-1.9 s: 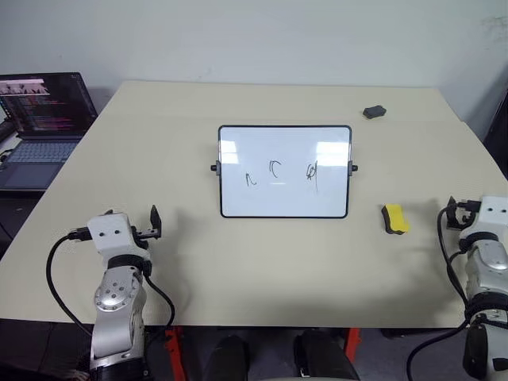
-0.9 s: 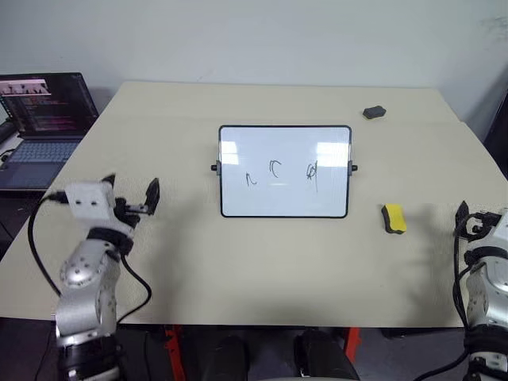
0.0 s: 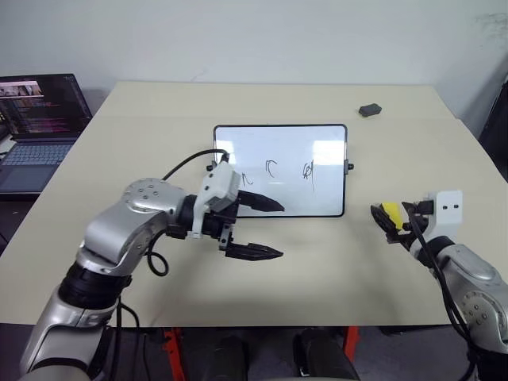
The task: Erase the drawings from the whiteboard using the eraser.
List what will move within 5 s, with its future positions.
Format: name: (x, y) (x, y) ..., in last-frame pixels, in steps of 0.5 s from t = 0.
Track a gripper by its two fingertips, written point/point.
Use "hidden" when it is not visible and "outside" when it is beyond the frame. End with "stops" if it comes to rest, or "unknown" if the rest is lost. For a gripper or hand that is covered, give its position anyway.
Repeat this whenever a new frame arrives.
yellow and black eraser: (392, 218) (392, 218) (392, 218) (390, 215) (386, 199) (352, 160) (324, 142) (299, 183) (306, 179) (317, 164) (311, 190)
left gripper: (285, 210)/(283, 254) (290, 209)/(289, 251) (291, 210)/(291, 251) (289, 210)/(291, 251) (275, 201)/(285, 238) (255, 185)/(275, 215) (238, 179)/(262, 205) (241, 181)/(264, 208) (229, 192)/(251, 217) (233, 192)/(255, 218) (235, 192)/(258, 218)
right gripper: (371, 206)/(402, 202) (373, 201)/(404, 198) (373, 209)/(399, 202) (376, 206)/(396, 201) (372, 190)/(392, 187) (338, 152)/(359, 149) (311, 137)/(330, 133) (289, 180)/(306, 173) (294, 175)/(310, 167) (306, 159)/(323, 152) (300, 187)/(316, 180)

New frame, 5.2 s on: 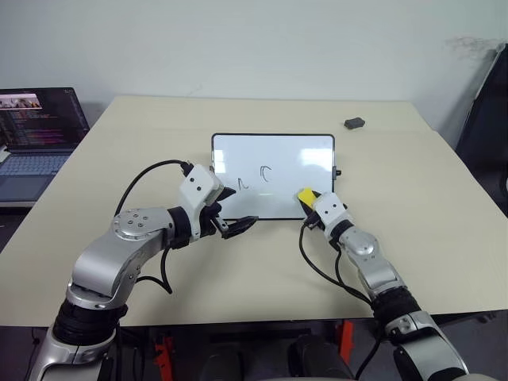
yellow and black eraser: (309, 201) (333, 200) (357, 203) (352, 211) (319, 174) (287, 160) (271, 171) (269, 169) (272, 163) (279, 176) (279, 169)
left gripper: (237, 191)/(259, 217) (224, 192)/(250, 214) (205, 193)/(235, 209) (185, 192)/(219, 204) (187, 181)/(222, 195) (195, 177)/(228, 194) (198, 180)/(230, 198) (199, 183)/(230, 200) (201, 185)/(232, 202) stops
right gripper: (298, 198)/(314, 190) (319, 194)/(337, 188) (340, 194)/(360, 190) (335, 203)/(354, 197) (302, 167)/(321, 160) (274, 157)/(290, 148) (261, 172)/(274, 160) (259, 171)/(272, 158) (263, 165)/(276, 154) (269, 179)/(282, 168) (270, 171)/(282, 159)

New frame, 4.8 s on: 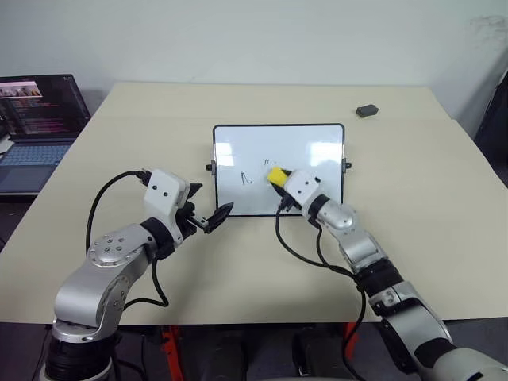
yellow and black eraser: (279, 179) (279, 154) (275, 163) (283, 156) (278, 167) (273, 158) (281, 159) (320, 198) (295, 175) (271, 153) (252, 160)
left gripper: (203, 184)/(234, 202) (202, 186)/(234, 202) (203, 186)/(234, 202) (203, 186)/(234, 203) (204, 186)/(235, 203) (204, 186)/(235, 203) (206, 186)/(237, 202) (194, 193)/(226, 206) (190, 189)/(222, 203) (186, 184)/(218, 200) (188, 187)/(219, 204)
right gripper: (270, 181)/(282, 169) (270, 156)/(283, 144) (267, 166)/(279, 153) (274, 158)/(287, 146) (268, 169)/(281, 157) (264, 161)/(277, 148) (268, 159)/(284, 148) (303, 188)/(323, 185) (281, 171)/(298, 163) (260, 154)/(273, 141) (244, 164)/(254, 150)

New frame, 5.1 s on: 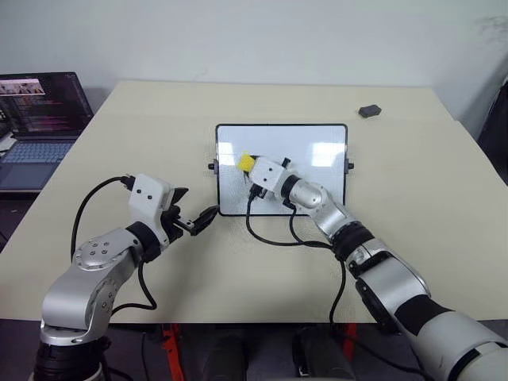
yellow and black eraser: (249, 165) (252, 194) (254, 139) (251, 179) (254, 171) (267, 149) (265, 169) (325, 155) (404, 204) (400, 219) (394, 224)
left gripper: (189, 189)/(220, 206) (190, 187)/(221, 205) (193, 190)/(224, 206) (195, 190)/(225, 207) (194, 187)/(225, 204) (199, 189)/(228, 206) (199, 189)/(229, 206) (199, 188)/(229, 206) (240, 170)/(264, 198) (325, 209)/(321, 252) (331, 213)/(326, 256)
right gripper: (241, 170)/(252, 156) (245, 199)/(252, 185) (244, 144)/(254, 126) (244, 184)/(251, 169) (243, 175)/(252, 159) (257, 152)/(269, 138) (256, 171)/(267, 158) (308, 145)/(328, 140) (389, 195)/(412, 193) (387, 210)/(406, 207) (379, 214)/(410, 208)

